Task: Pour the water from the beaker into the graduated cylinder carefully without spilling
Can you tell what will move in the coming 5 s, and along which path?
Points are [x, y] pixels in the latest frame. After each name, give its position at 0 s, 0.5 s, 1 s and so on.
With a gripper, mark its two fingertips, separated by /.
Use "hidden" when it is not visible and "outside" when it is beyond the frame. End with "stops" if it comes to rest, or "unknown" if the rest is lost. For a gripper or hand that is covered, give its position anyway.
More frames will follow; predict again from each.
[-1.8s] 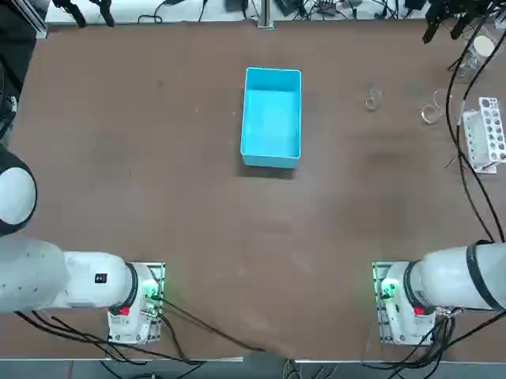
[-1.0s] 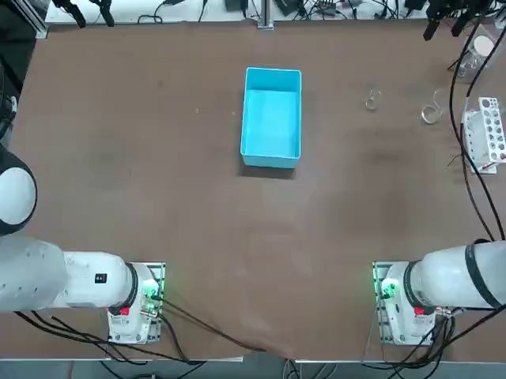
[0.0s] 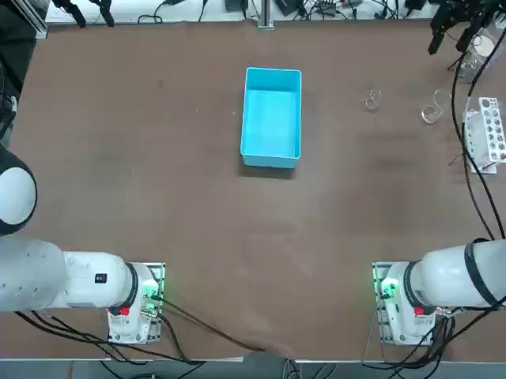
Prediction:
right gripper: [431, 54]/[460, 51] [431, 57]/[462, 60] [413, 61]/[443, 66] [383, 72]/[407, 79] [360, 83]/[381, 92] [356, 91]/[377, 103] [359, 94]/[378, 108] [361, 95]/[380, 110] [362, 94]/[381, 109] [365, 94]/[380, 108] [368, 96]/[379, 107]

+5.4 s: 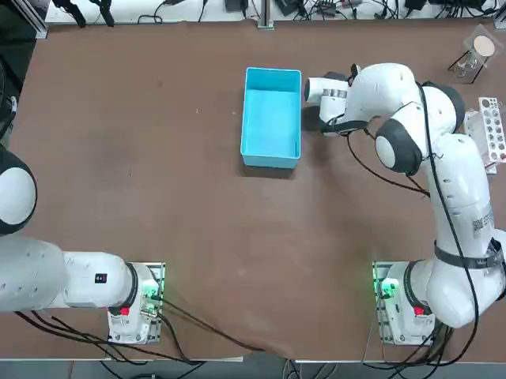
small clear glass beaker: hidden hidden hidden hidden [434, 63] [439, 70] [446, 80] [448, 83] [448, 85] [448, 87] [448, 79]
right gripper: [368, 96]/[379, 107] [372, 90]/[383, 102] [398, 76]/[410, 89] [423, 67]/[434, 80] [432, 70]/[441, 84] [436, 74]/[445, 90] [438, 79]/[449, 96] [439, 81]/[449, 98] [438, 82]/[449, 100] [438, 84]/[448, 102] [438, 77]/[451, 95]

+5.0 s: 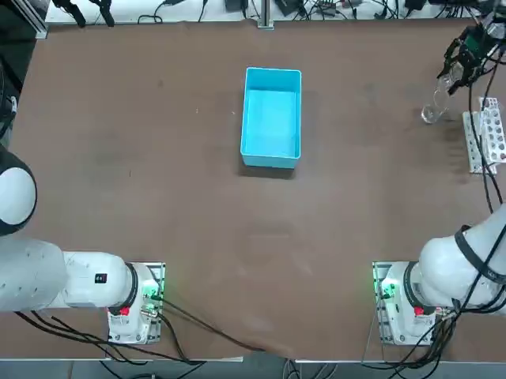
small clear glass beaker: [448, 79] [435, 66] [411, 64] hidden hidden hidden hidden hidden hidden hidden hidden
right gripper: [438, 77]/[451, 95] [430, 68]/[442, 83] [414, 63]/[427, 76] [396, 73]/[408, 86] [378, 83]/[390, 97] [367, 91]/[379, 104] [364, 96]/[376, 108] [360, 92]/[378, 109] [357, 86]/[377, 101] [357, 79]/[378, 92] [366, 68]/[386, 80]

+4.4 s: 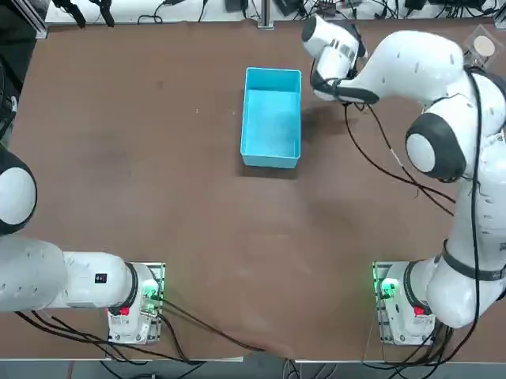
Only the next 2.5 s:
right gripper: [355, 81]/[376, 95] [364, 71]/[384, 83] [372, 61]/[393, 71] [393, 50]/[416, 56] [413, 39]/[439, 42] [433, 28]/[463, 27]

